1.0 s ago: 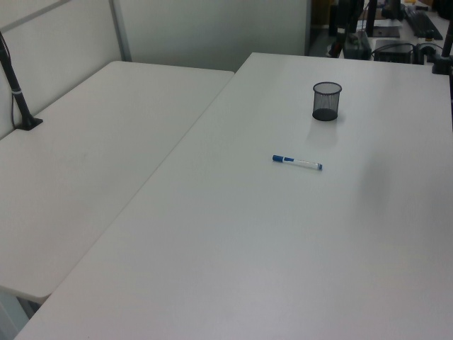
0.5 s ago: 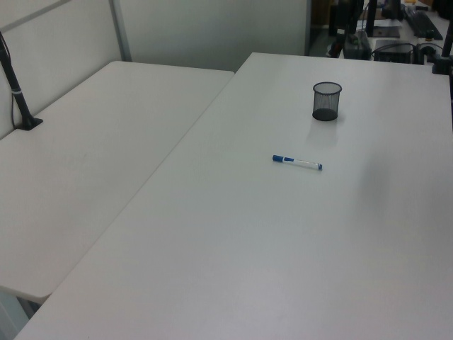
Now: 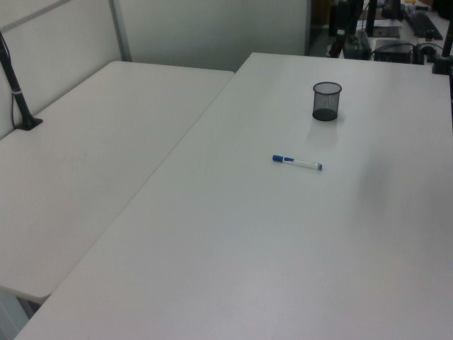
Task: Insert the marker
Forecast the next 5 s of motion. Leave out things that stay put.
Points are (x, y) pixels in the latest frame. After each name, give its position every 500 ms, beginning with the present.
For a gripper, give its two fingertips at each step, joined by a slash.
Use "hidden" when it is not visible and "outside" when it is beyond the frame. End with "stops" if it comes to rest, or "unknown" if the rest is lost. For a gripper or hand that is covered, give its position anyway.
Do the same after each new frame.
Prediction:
blue and white marker: (297, 163) (297, 163) (297, 163) (297, 163) (297, 163) (296, 157) (308, 108) (322, 74) (317, 68) (318, 78) (322, 90)
gripper: (350, 34)/(340, 44) (330, 60)/(326, 72) (297, 106)/(287, 119) (285, 131)/(274, 146) (284, 146)/(276, 161) (278, 155)/(276, 159) (290, 98)/(287, 101) (306, 62)/(304, 65) (301, 57)/(299, 60) (303, 65)/(301, 67) (312, 68)/(308, 72)

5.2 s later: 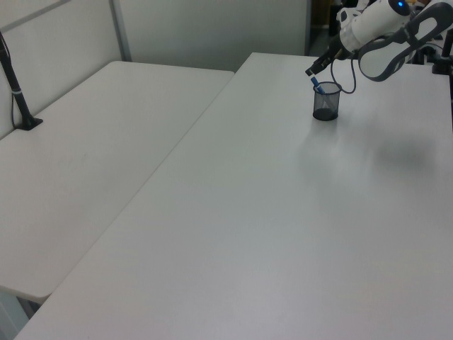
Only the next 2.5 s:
gripper: (315, 65)/(308, 73) (323, 58)/(310, 71) (348, 39)/(336, 51) (359, 31)/(346, 38) (343, 37)/(329, 44) (342, 37)/(330, 47)

